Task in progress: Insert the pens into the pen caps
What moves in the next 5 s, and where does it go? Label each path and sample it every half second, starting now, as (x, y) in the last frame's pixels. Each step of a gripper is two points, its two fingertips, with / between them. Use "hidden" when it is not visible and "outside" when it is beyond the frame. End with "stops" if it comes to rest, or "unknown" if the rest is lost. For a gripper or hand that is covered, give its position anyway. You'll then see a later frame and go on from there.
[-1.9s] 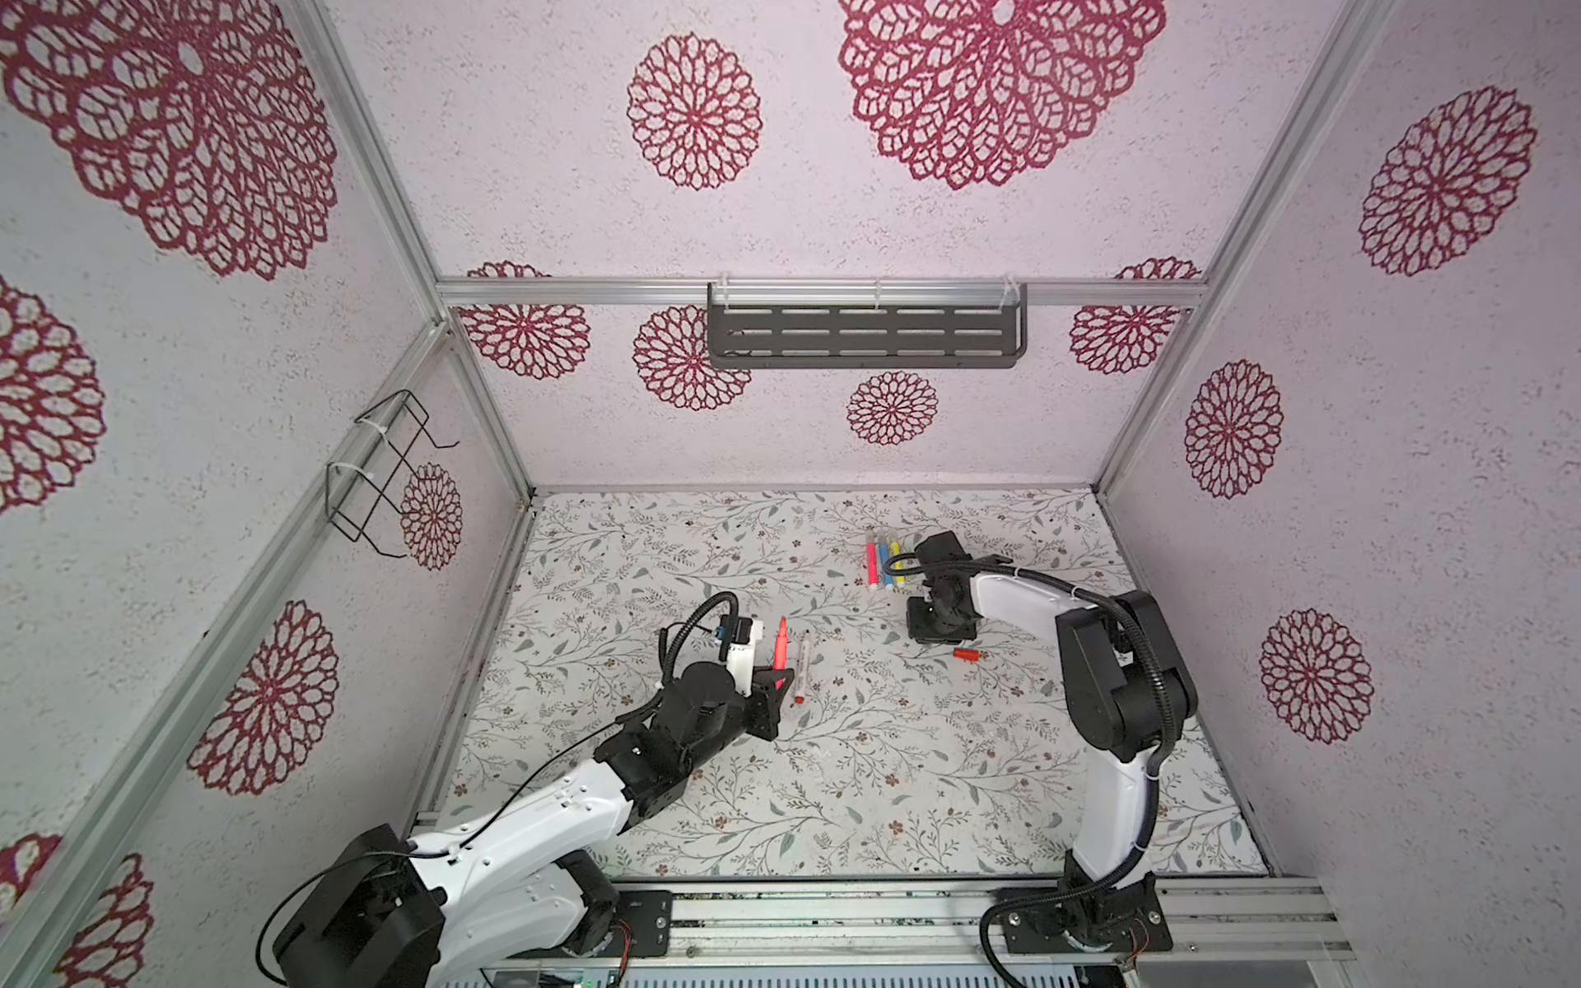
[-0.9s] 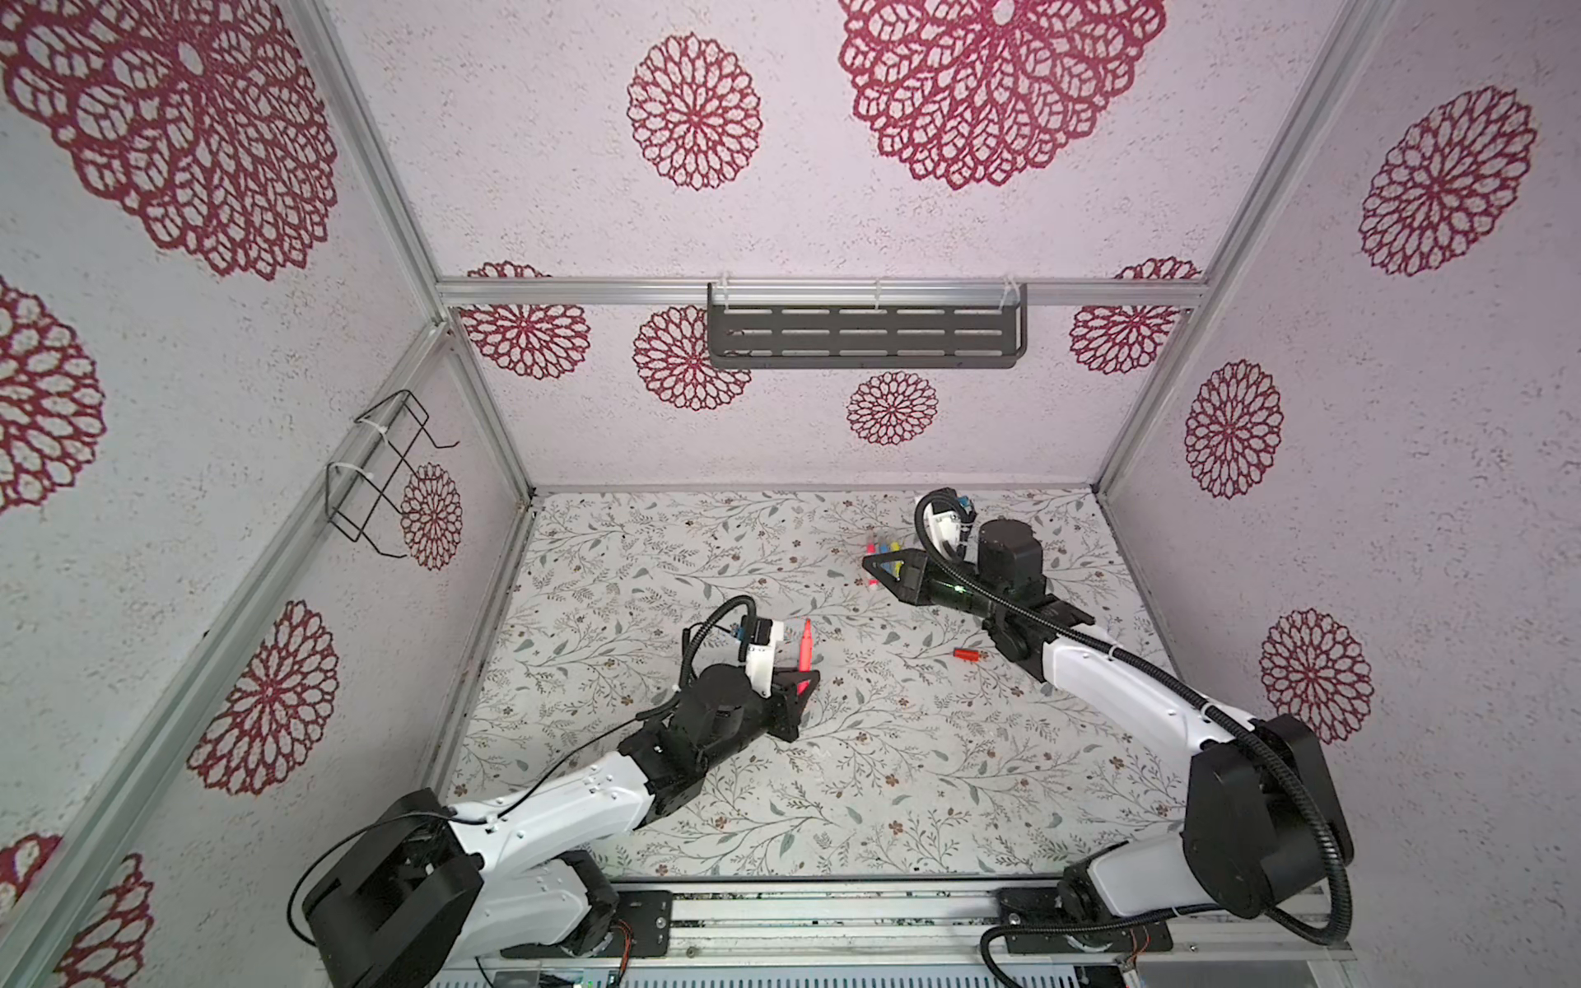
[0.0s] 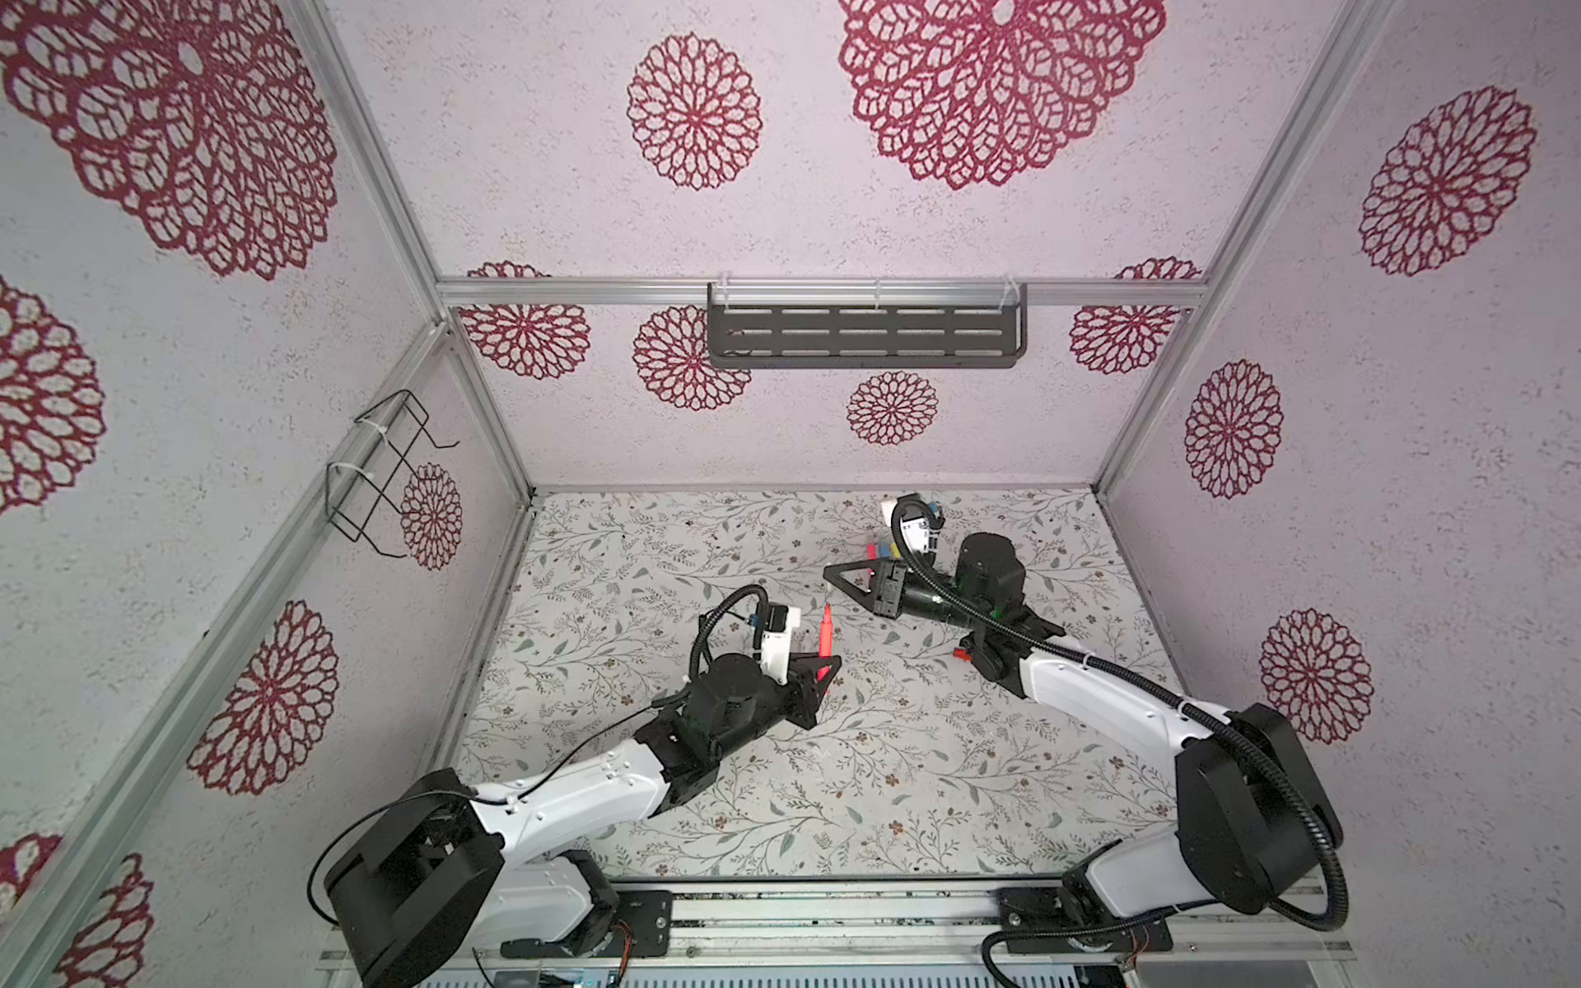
orange-pink highlighter: (825, 640) (823, 639) (822, 638) (820, 635) (823, 638) (824, 643) (819, 660) (815, 677) (808, 689) (802, 695) (795, 705)
clear pen cap: (827, 578) (825, 584) (822, 590) (820, 593) (825, 596) (827, 601) (822, 617) (817, 633) (811, 646) (804, 653) (800, 664)
robot's left gripper: (831, 659)/(839, 662) (828, 655)/(836, 658) (824, 657)/(832, 659) (830, 645)/(837, 649) (831, 649)/(839, 652) (836, 655)/(844, 658) (837, 652)/(844, 656) (827, 664)/(835, 667) (816, 685)/(822, 689) (807, 690)/(813, 694) (803, 701)/(809, 703)
robot's right gripper: (825, 572)/(827, 572) (817, 579)/(819, 578) (815, 594)/(817, 593) (822, 617)/(826, 608) (836, 562)/(843, 551) (824, 585)/(836, 575) (818, 599)/(822, 595) (810, 621)/(814, 617) (803, 648)/(807, 644) (796, 654)/(801, 651) (791, 665)/(796, 662)

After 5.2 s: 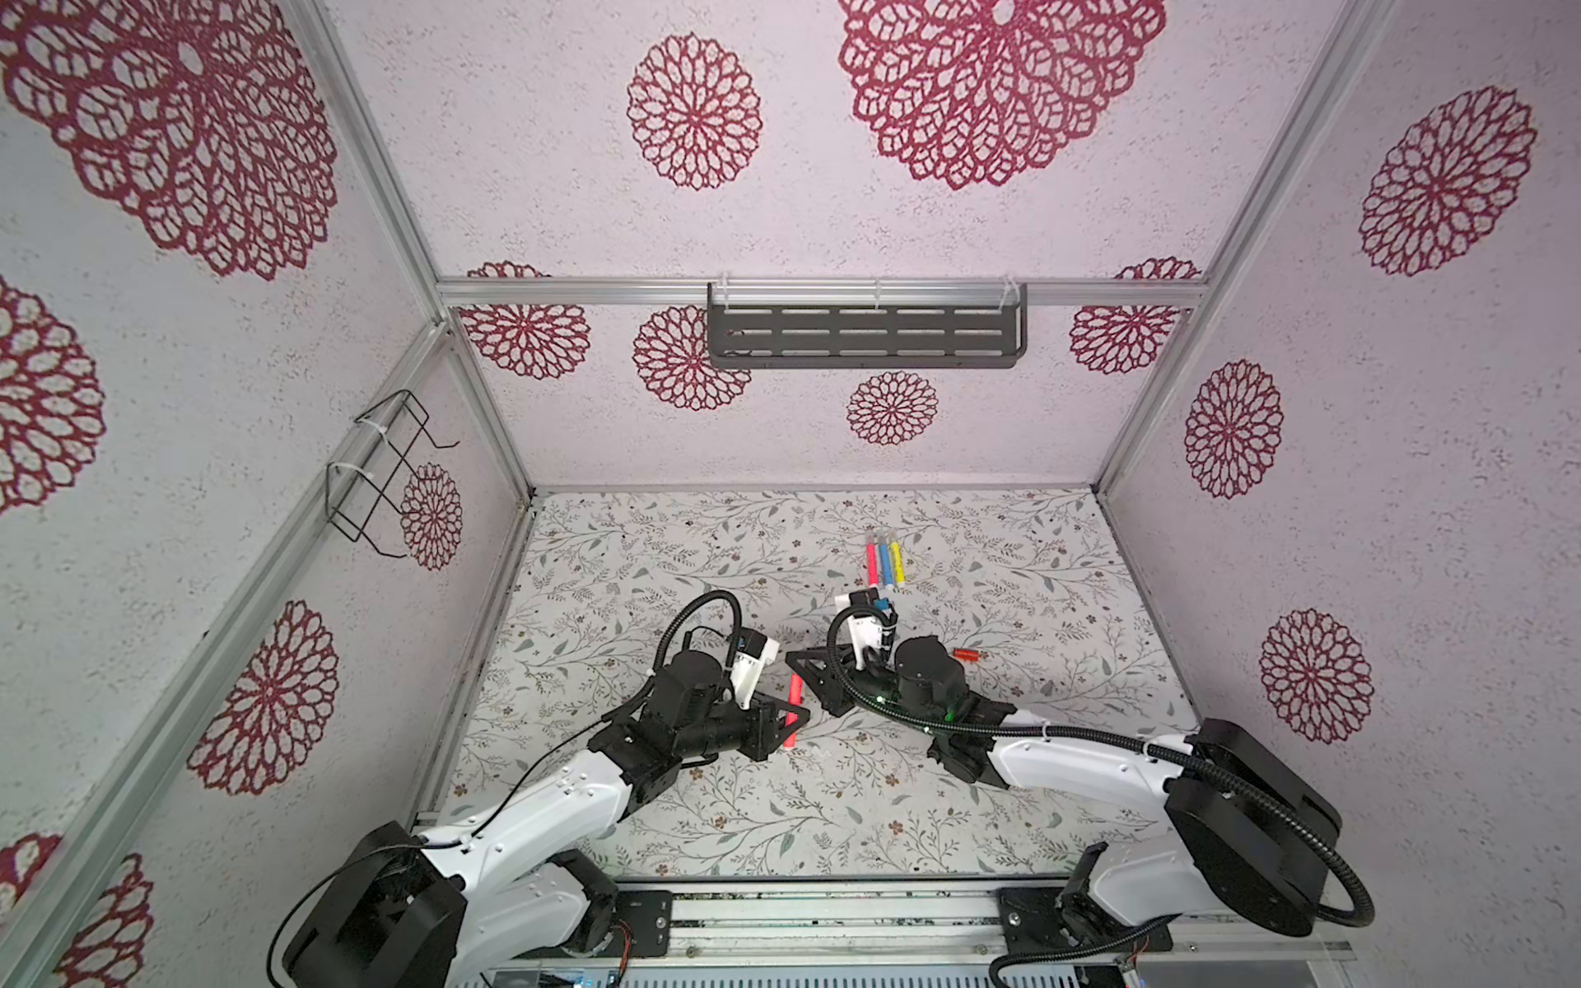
orange-pink highlighter: (793, 709) (775, 659) (772, 642) (779, 645) (784, 648) (787, 651) (792, 666) (793, 687) (795, 692) (793, 645) (802, 645)
clear pen cap: (798, 669) (773, 620) (767, 602) (772, 606) (777, 609) (782, 612) (789, 624) (795, 645) (798, 650) (793, 605) (800, 604)
robot's left gripper: (798, 706)/(805, 709) (793, 690)/(799, 692) (771, 634)/(778, 637) (787, 646)/(794, 650) (800, 652)/(806, 656) (800, 651)/(806, 656) (800, 662)/(807, 666) (801, 679)/(807, 682) (804, 688)/(809, 691) (806, 651)/(812, 655) (815, 645)/(820, 650)
robot's right gripper: (789, 669)/(794, 666) (779, 680)/(796, 673) (794, 679)/(815, 661) (781, 626)/(800, 606) (763, 586)/(784, 567) (764, 596)/(769, 591) (773, 620)/(778, 615) (781, 639)/(786, 637) (786, 641)/(792, 640) (844, 557)/(871, 542) (819, 604)/(834, 590)

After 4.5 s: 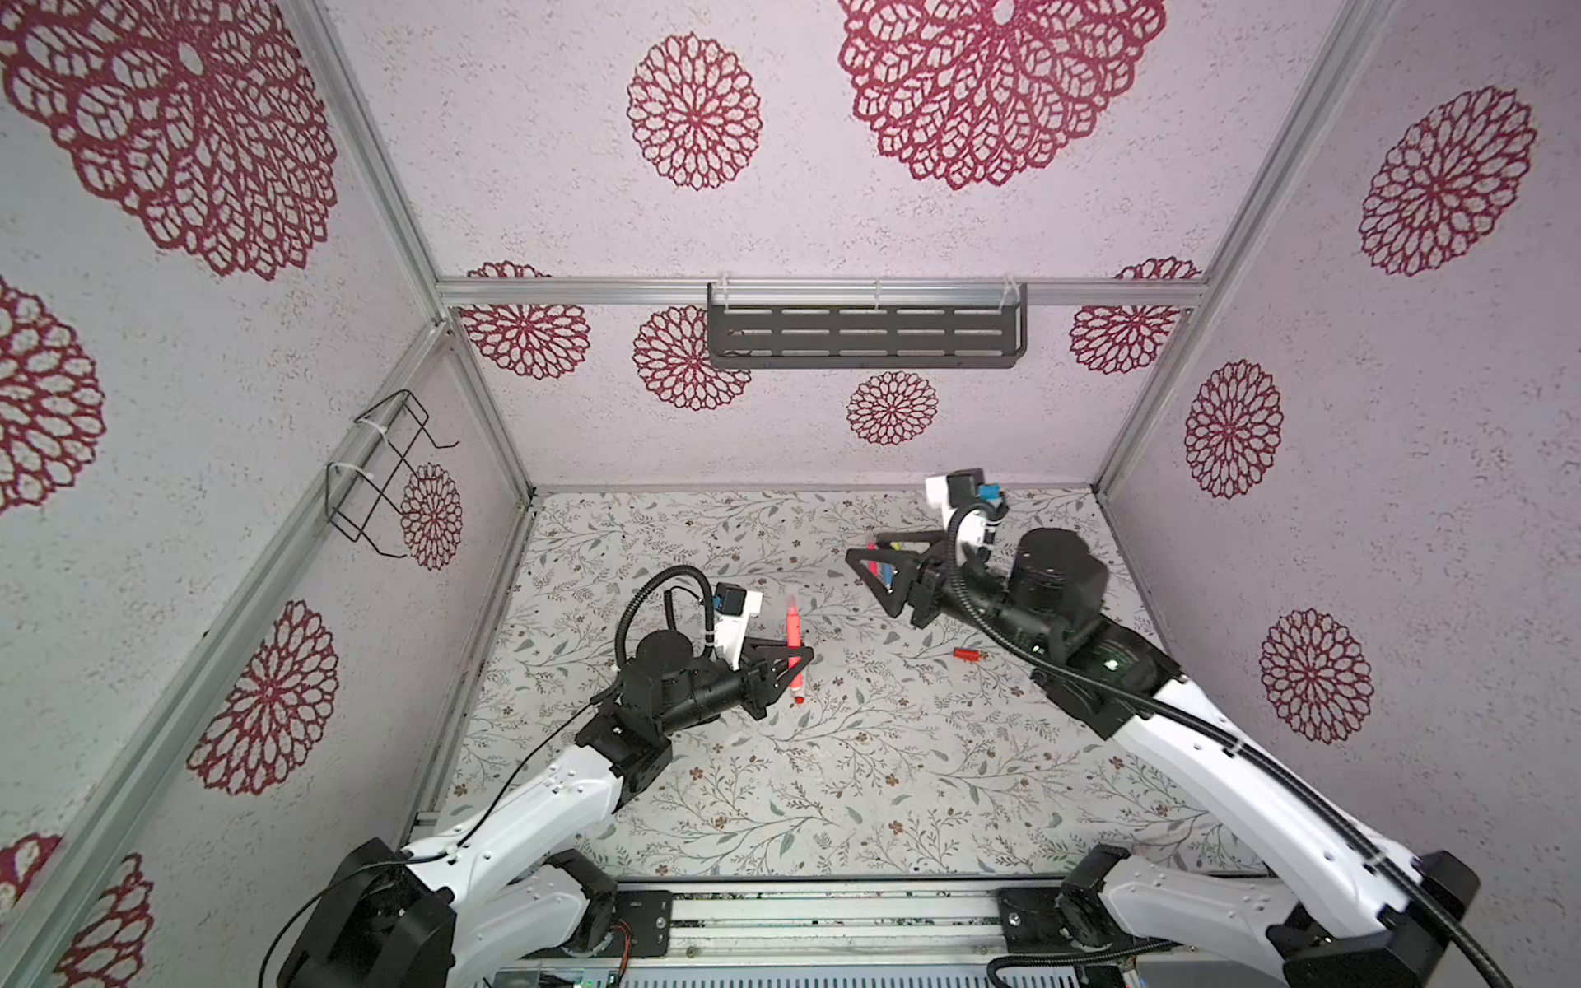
orange-pink highlighter: (793, 645) (802, 645) (810, 645) (814, 647) (827, 651) (853, 647) (865, 647) (907, 588) (936, 569) (924, 567) (907, 566)
clear pen cap: (793, 605) (800, 604) (808, 603) (812, 603) (829, 607) (861, 606) (874, 607) hidden hidden hidden hidden
robot's right gripper: (844, 557)/(871, 542) (819, 604)/(834, 590) (810, 626)/(820, 614) (797, 636)/(801, 631) (804, 643)/(809, 636) (844, 642)/(850, 634) (849, 637)/(855, 629) (895, 551)/(903, 550) (942, 542)/(949, 543) (918, 548)/(925, 549) (894, 549)/(914, 552)

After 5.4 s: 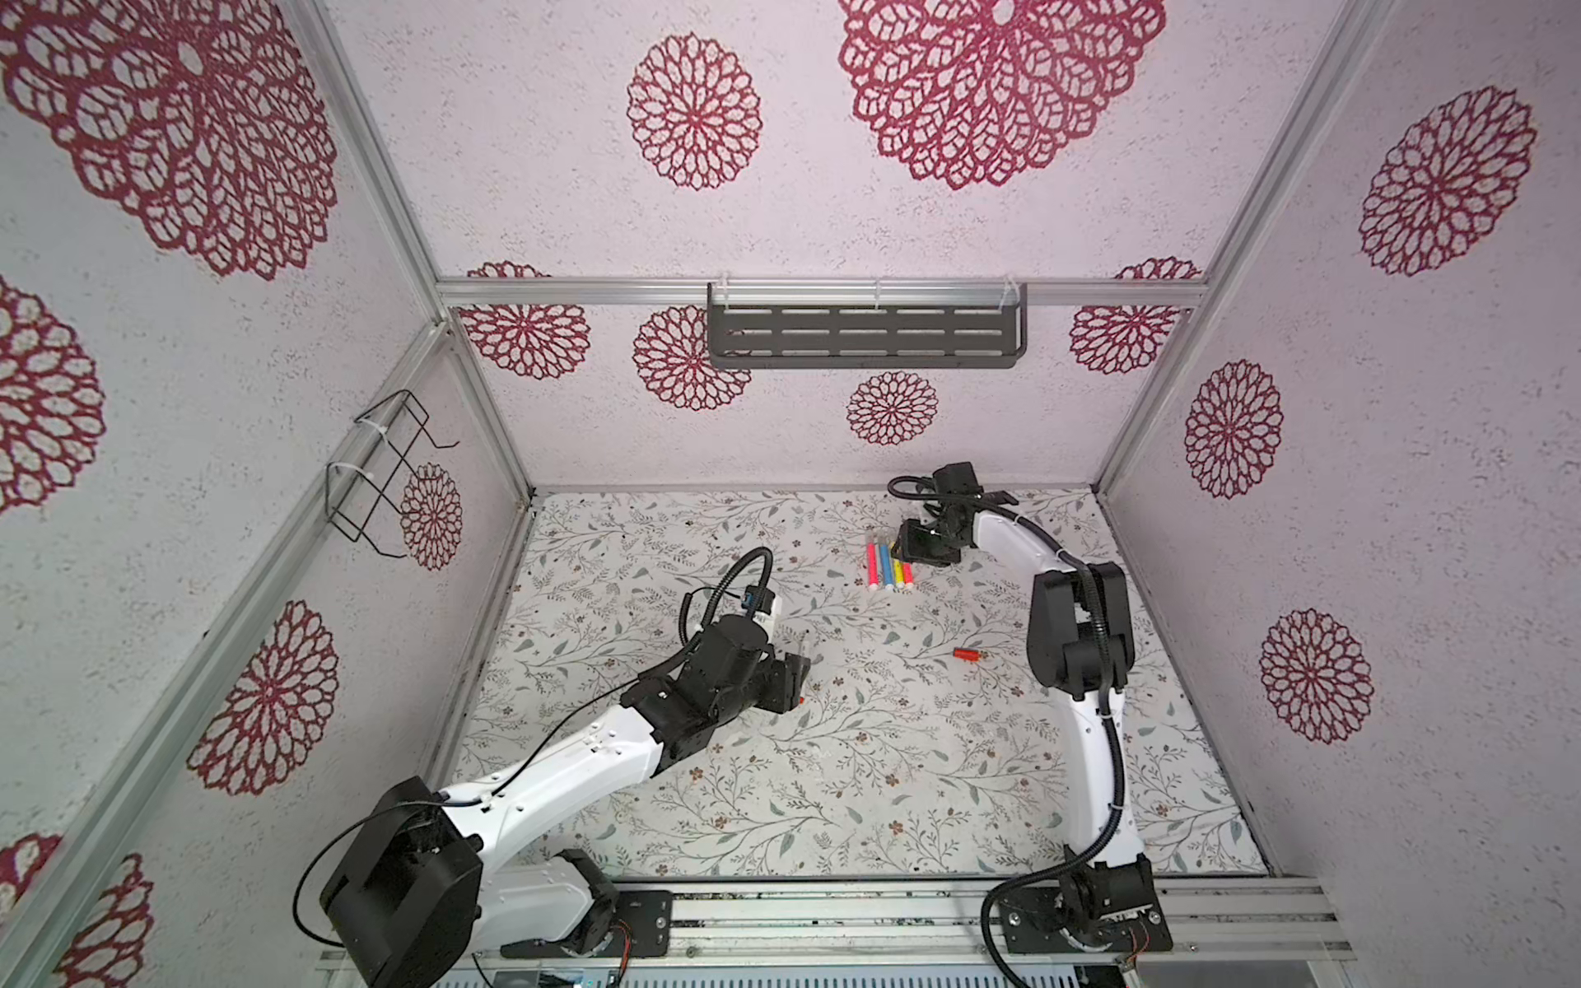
white marker pen: (800, 669) (800, 669) hidden hidden hidden hidden (833, 647) (840, 652) (837, 647) (833, 645) (820, 645)
robot's left gripper: (773, 658)/(809, 666) (765, 672)/(802, 679) (780, 676)/(811, 681) (780, 689)/(804, 694) (786, 692)/(796, 695) (797, 688)/(807, 691) (827, 677)/(836, 681) (833, 681)/(842, 685) (834, 670)/(853, 678) (834, 668)/(842, 671) (814, 669)/(822, 672)
robot's right gripper: (894, 552)/(914, 555) (899, 508)/(921, 510) (890, 567)/(913, 566) (890, 585)/(913, 583) (891, 595)/(915, 593) (878, 639)/(896, 640) (845, 631)/(857, 634) (840, 625)/(842, 626) (831, 632)/(834, 632) (834, 629)/(844, 631) (939, 599)/(969, 610)

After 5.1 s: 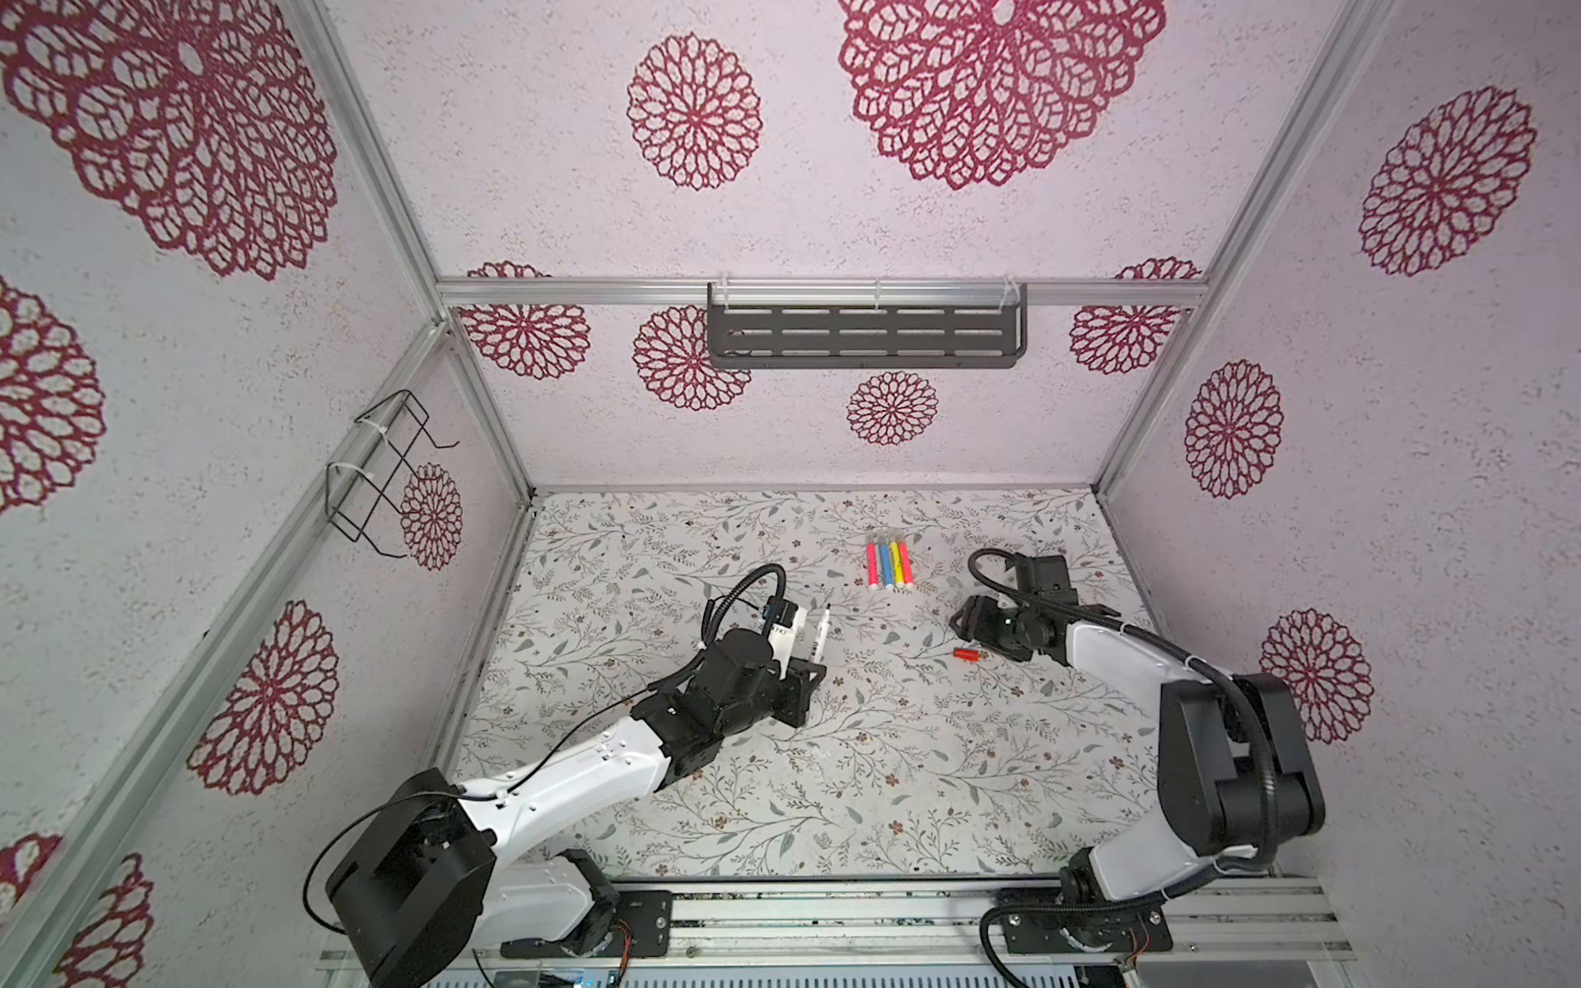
white marker pen: (818, 645) (811, 638) (803, 639) (796, 638) (794, 635) (793, 635) (789, 637) (785, 635) (783, 636) (788, 636) (827, 657)
red pen cap: (966, 655) (966, 655) (940, 655) (928, 656) (927, 659) hidden (924, 657) (921, 657) (919, 658) (905, 645) (884, 573)
robot's left gripper: (813, 668)/(822, 671) (806, 661)/(815, 664) (801, 660)/(810, 663) (790, 660)/(799, 664) (789, 660)/(798, 663) (789, 660)/(798, 663) (787, 661)/(795, 664) (783, 660)/(792, 663) (780, 661)/(789, 664) (780, 659)/(789, 661) (824, 679)/(833, 682)
robot's right gripper: (950, 622)/(981, 635) (949, 639)/(978, 651) (907, 628)/(933, 635) (904, 611)/(932, 617) (922, 649)/(948, 655) (921, 660)/(945, 665) (917, 650)/(943, 655) (915, 642)/(933, 646) (913, 643)/(922, 645) (899, 636)/(907, 638) (881, 557)/(886, 558)

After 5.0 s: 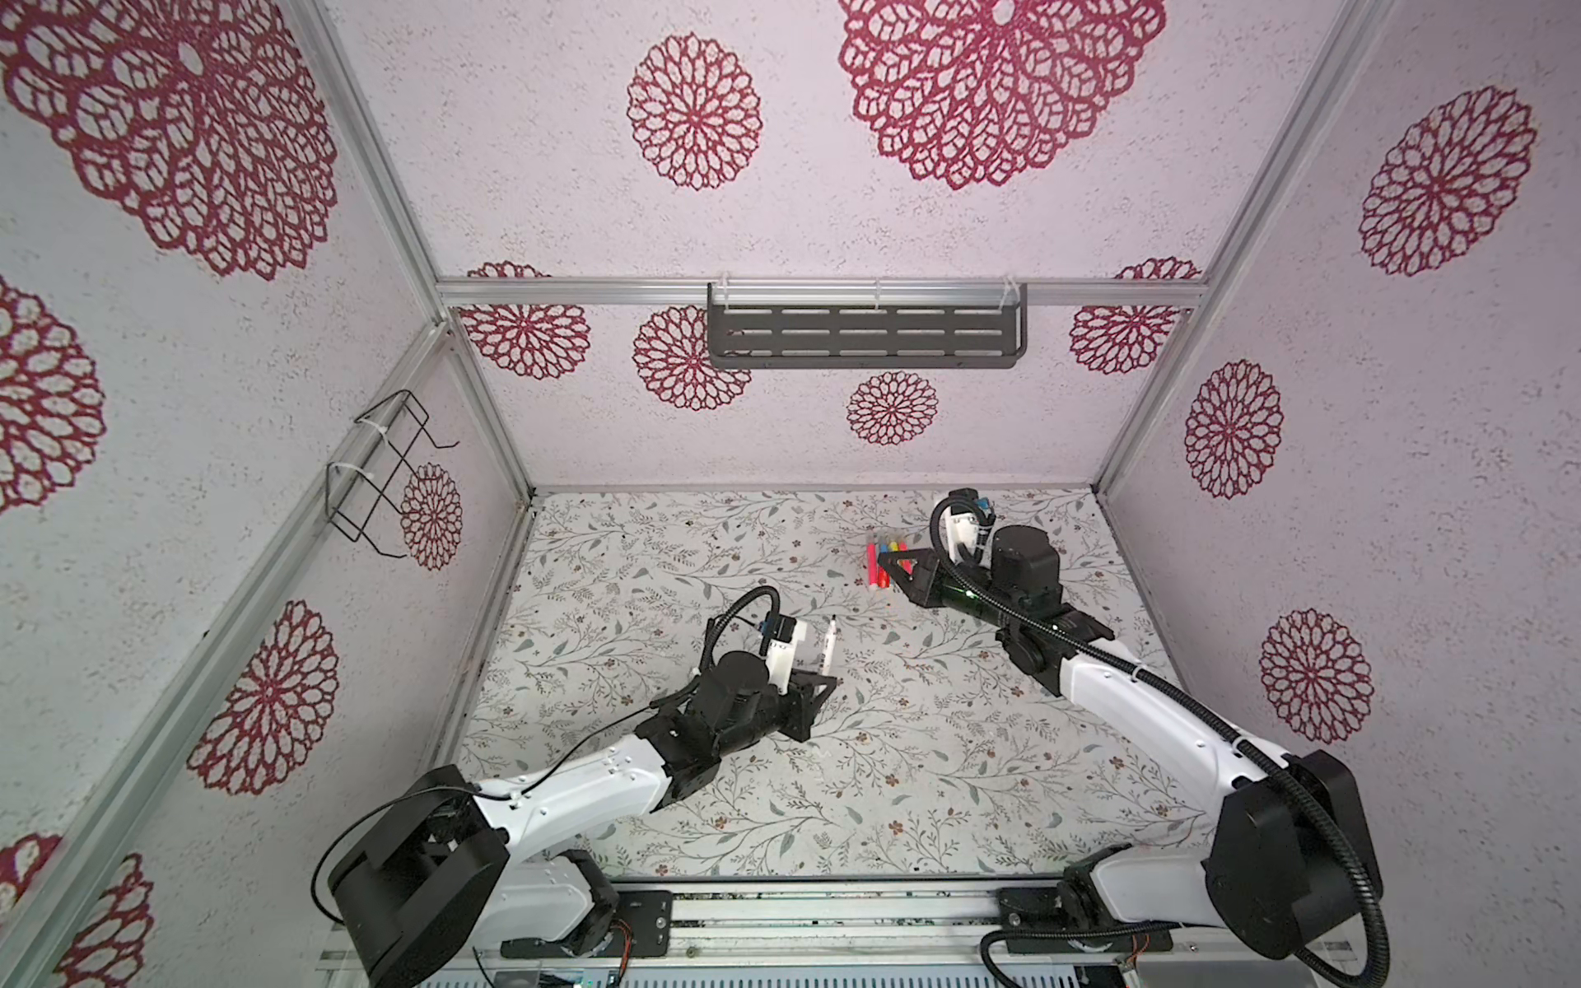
white marker pen: (827, 657) (847, 637) (850, 637) (849, 637) (847, 637) (847, 639) (849, 633) (850, 635) (845, 644) (833, 662) (827, 669)
red pen cap: (884, 573) (862, 585) (862, 578) (856, 588) (850, 598) (850, 601) (854, 594) (855, 595) (850, 603) (836, 620) (827, 627)
robot's left gripper: (824, 679)/(833, 682) (849, 660)/(857, 664) (851, 661)/(859, 665) (851, 661)/(858, 664) (848, 659)/(856, 662) (843, 654)/(851, 657) (848, 656)/(856, 660) (853, 658)/(860, 662) (847, 658)/(855, 662) (836, 672)/(843, 676) (828, 684)/(834, 688)
robot's right gripper: (881, 557)/(886, 558) (863, 569)/(867, 569) (862, 559)/(865, 559) (857, 561)/(860, 560) (850, 580)/(853, 579) (848, 603)/(858, 595) (845, 544)/(859, 535) (832, 572)/(839, 567) (827, 582)/(831, 579) (816, 602)/(821, 599) (803, 614)/(808, 611)

